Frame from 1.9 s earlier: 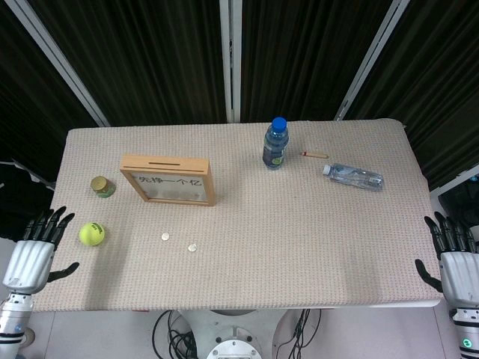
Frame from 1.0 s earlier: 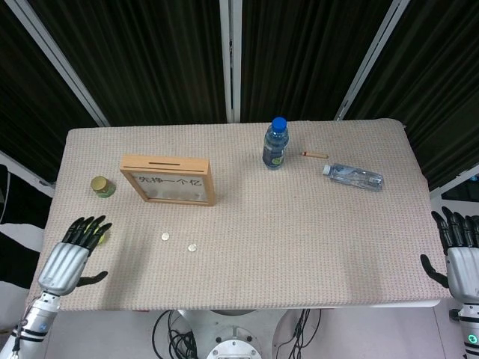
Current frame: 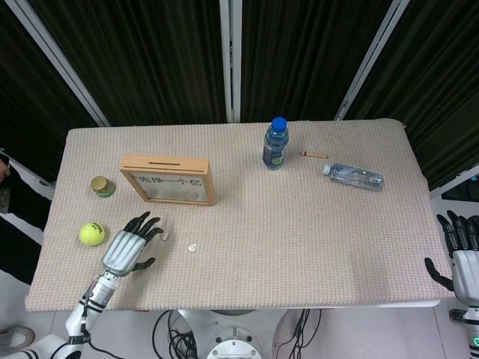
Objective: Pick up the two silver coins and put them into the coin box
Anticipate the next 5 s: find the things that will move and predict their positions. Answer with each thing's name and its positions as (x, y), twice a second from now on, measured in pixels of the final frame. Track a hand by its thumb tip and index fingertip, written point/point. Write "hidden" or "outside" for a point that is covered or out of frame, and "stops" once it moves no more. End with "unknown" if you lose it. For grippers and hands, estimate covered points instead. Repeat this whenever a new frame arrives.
left robot hand: (154, 260)/(162, 231) (159, 255)/(167, 228) (162, 251)/(167, 231) (163, 248)/(168, 234) (163, 245)/(168, 235) (164, 242)/(168, 234) (166, 240)/(170, 232) (168, 239)/(171, 232) (167, 239)/(169, 233) stops
right robot hand: (427, 260)/(439, 216) (429, 260)/(441, 217) (431, 260)/(443, 217) (432, 260)/(445, 218) (433, 260)/(445, 218) (435, 260)/(448, 218) (438, 261)/(452, 219) stops

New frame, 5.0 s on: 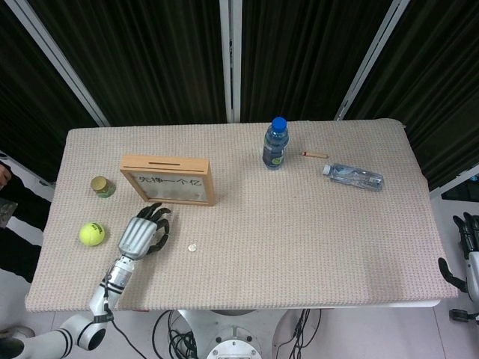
silver coin: (168, 234) (138, 220) (140, 189) (161, 164) (169, 160) (166, 161) (164, 163) hidden hidden hidden hidden
left robot hand: (166, 236)/(167, 231) (136, 222)/(137, 217) (137, 191)/(138, 186) (159, 167)/(160, 161) (167, 162)/(168, 157) (165, 163)/(165, 158) (162, 164)/(163, 160) (159, 164)/(167, 142) (152, 181)/(161, 159) (134, 231)/(142, 215) (157, 251)/(165, 238)

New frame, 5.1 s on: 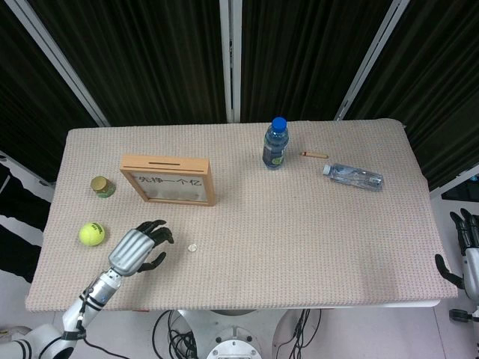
left robot hand: (164, 254)/(171, 242) (182, 260)/(190, 247) (186, 259)/(193, 247) (187, 257)/(194, 246) (187, 256)/(193, 247) (188, 255)/(193, 247) (190, 252)/(194, 246) (192, 250)/(195, 245) stops

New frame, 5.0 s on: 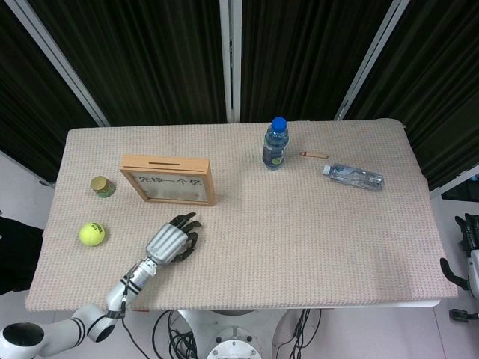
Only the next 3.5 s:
silver coin: (193, 248) (176, 236) (134, 201) (151, 164) (157, 161) (156, 163) (156, 163) hidden
left robot hand: (192, 249)/(193, 245) (174, 238)/(175, 233) (132, 204)/(132, 199) (150, 166)/(150, 161) (156, 162)/(156, 158) (154, 165)/(154, 160) (155, 165)/(156, 157) (156, 165)/(158, 141)
right robot hand: (442, 260)/(457, 218) (440, 258)/(454, 216) (436, 255)/(451, 213) (434, 254)/(448, 212) (439, 254)/(453, 212) stops

